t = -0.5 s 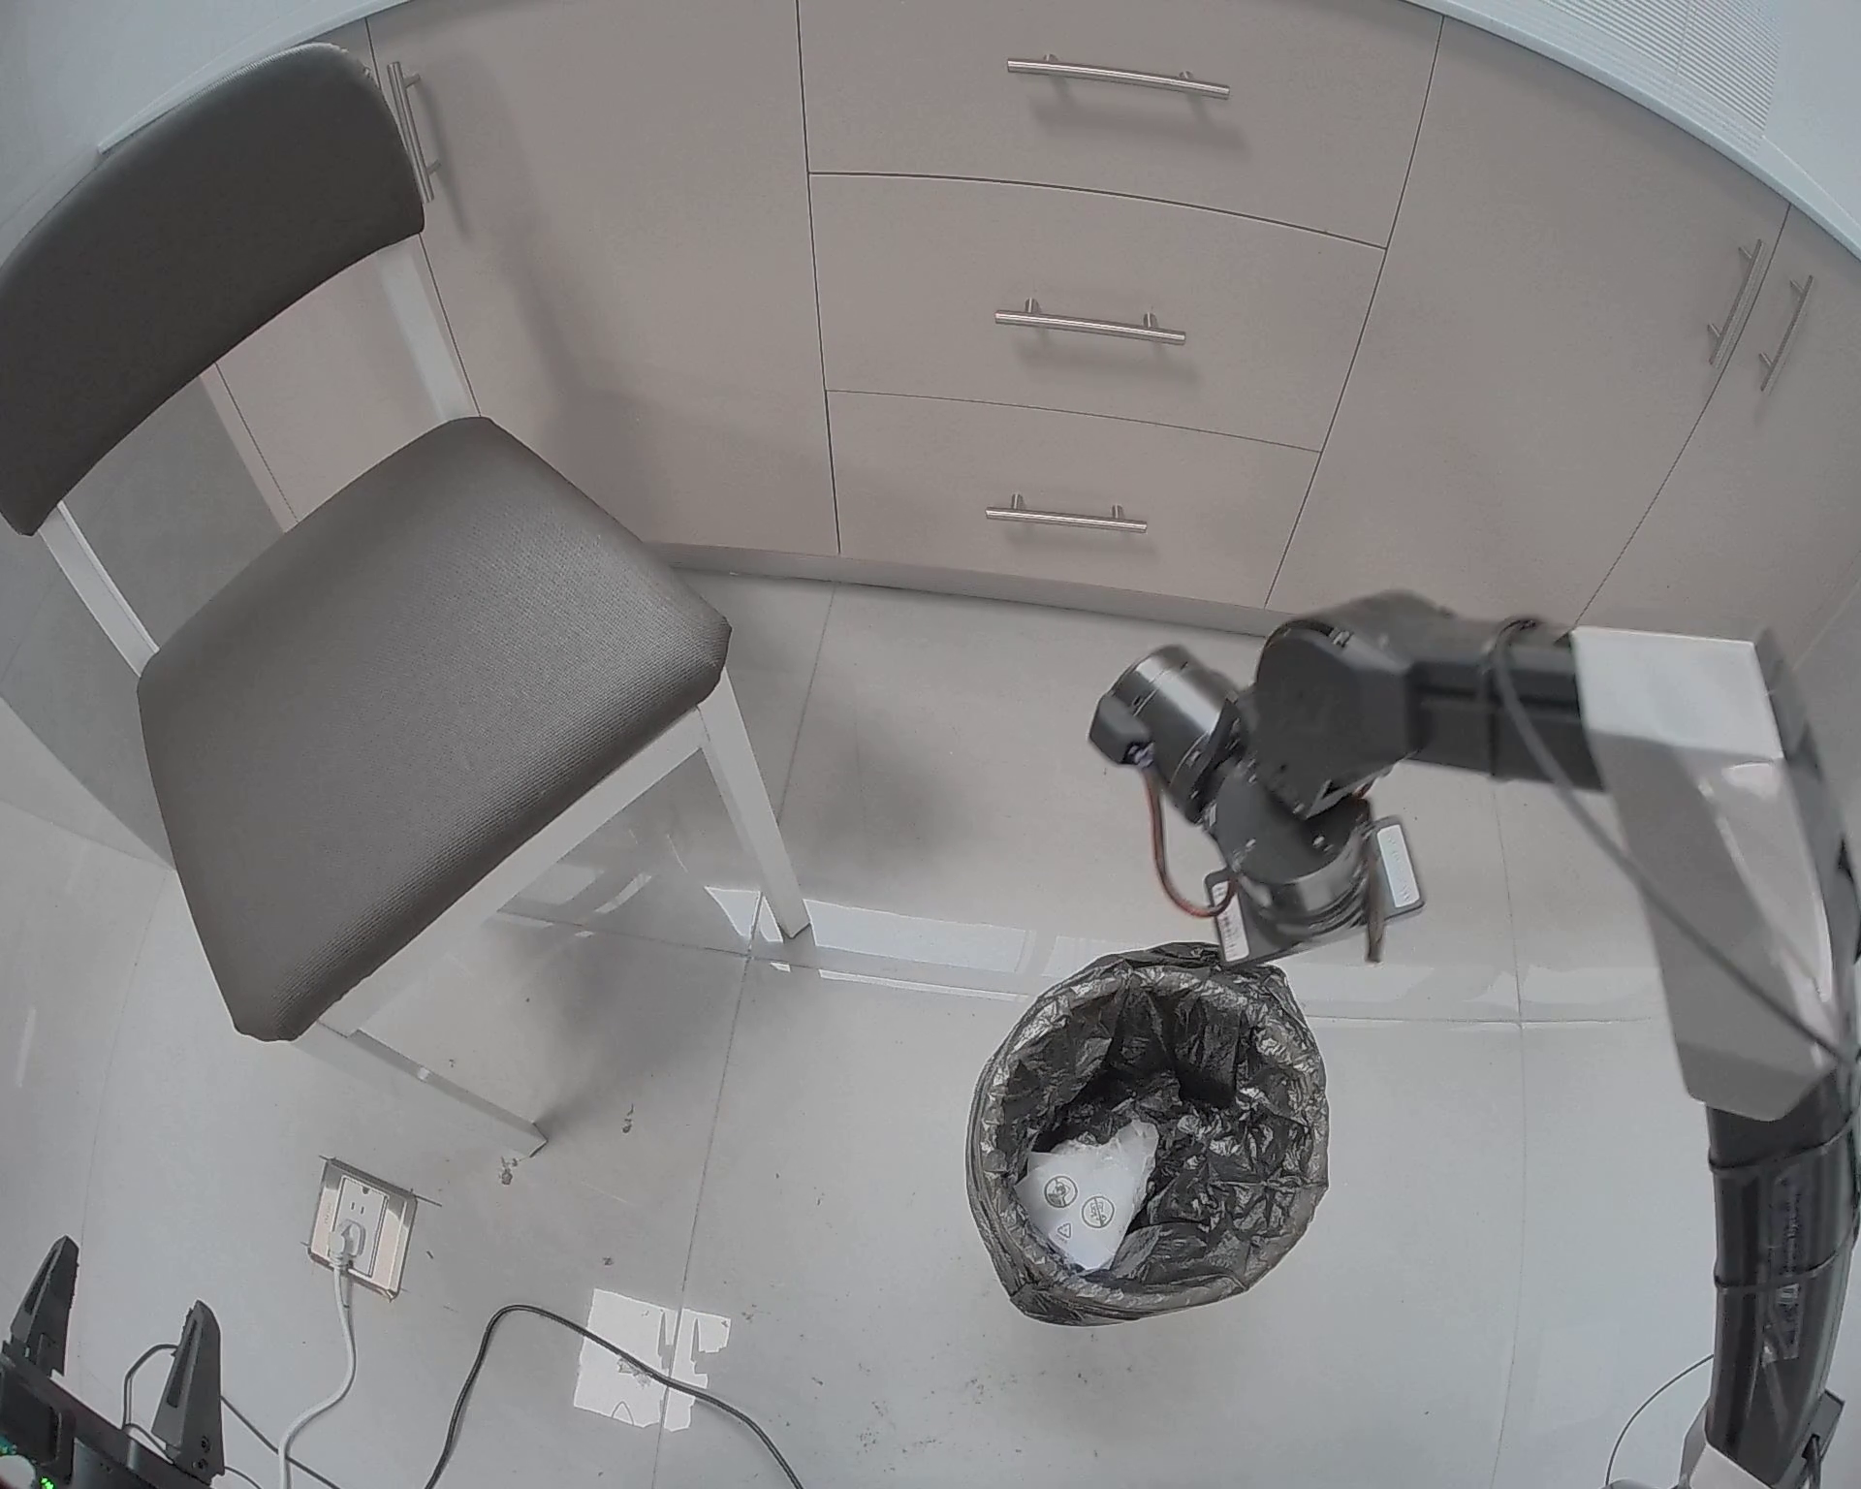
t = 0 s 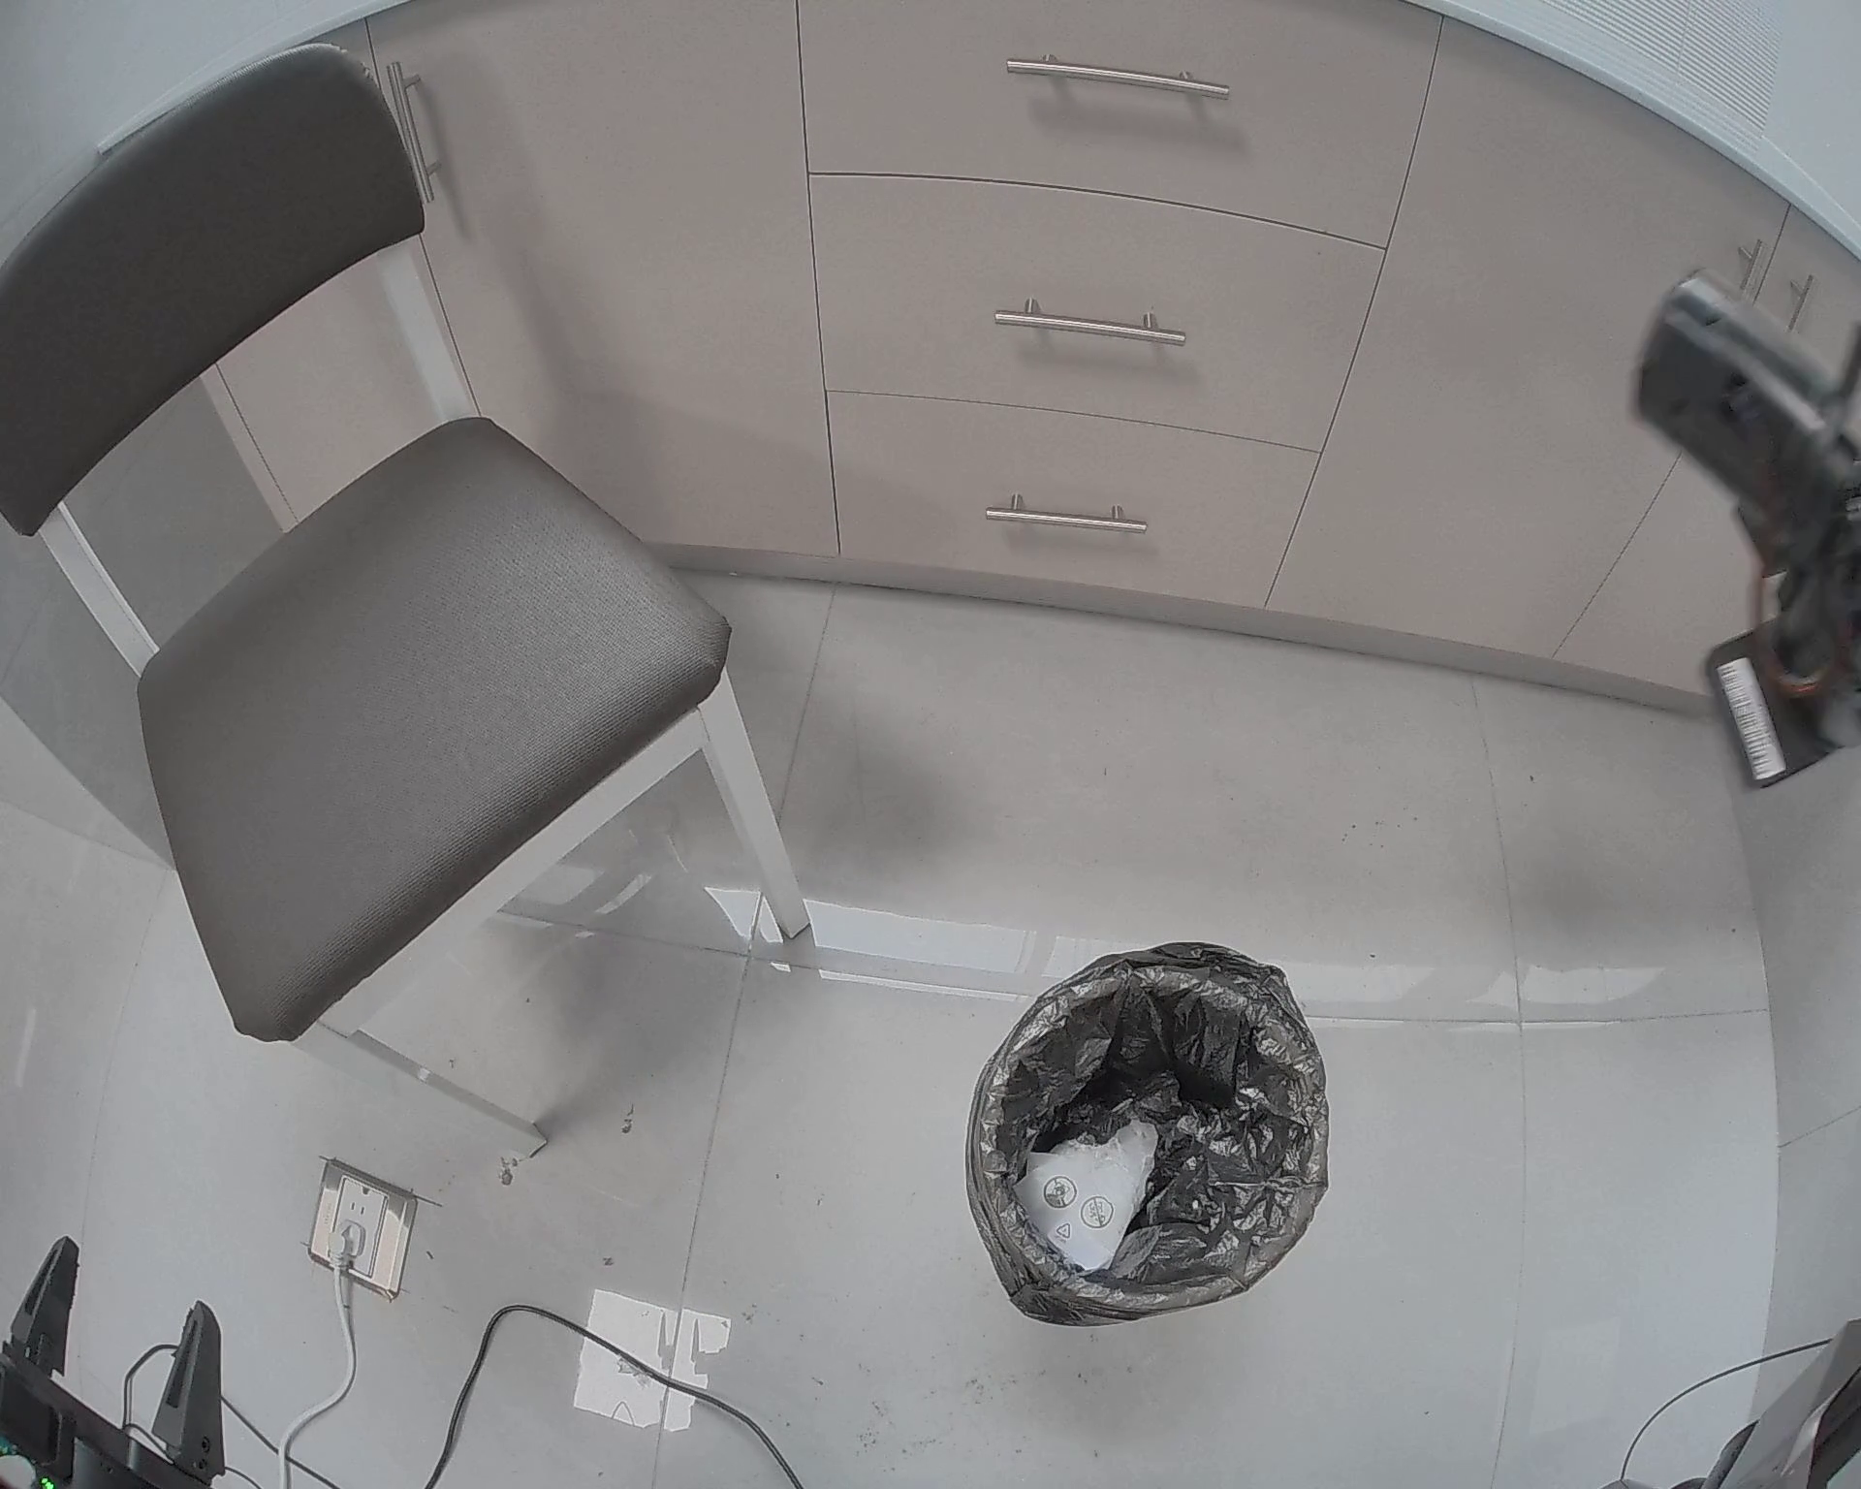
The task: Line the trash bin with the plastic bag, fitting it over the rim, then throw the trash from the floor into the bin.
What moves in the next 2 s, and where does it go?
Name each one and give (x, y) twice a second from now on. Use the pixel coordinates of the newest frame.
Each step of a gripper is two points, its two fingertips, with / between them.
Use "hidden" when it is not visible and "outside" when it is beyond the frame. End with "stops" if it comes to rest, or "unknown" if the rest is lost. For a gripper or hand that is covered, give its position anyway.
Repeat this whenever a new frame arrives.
robot's right gripper: (1771, 730)/(1778, 727) outside outside outside outside

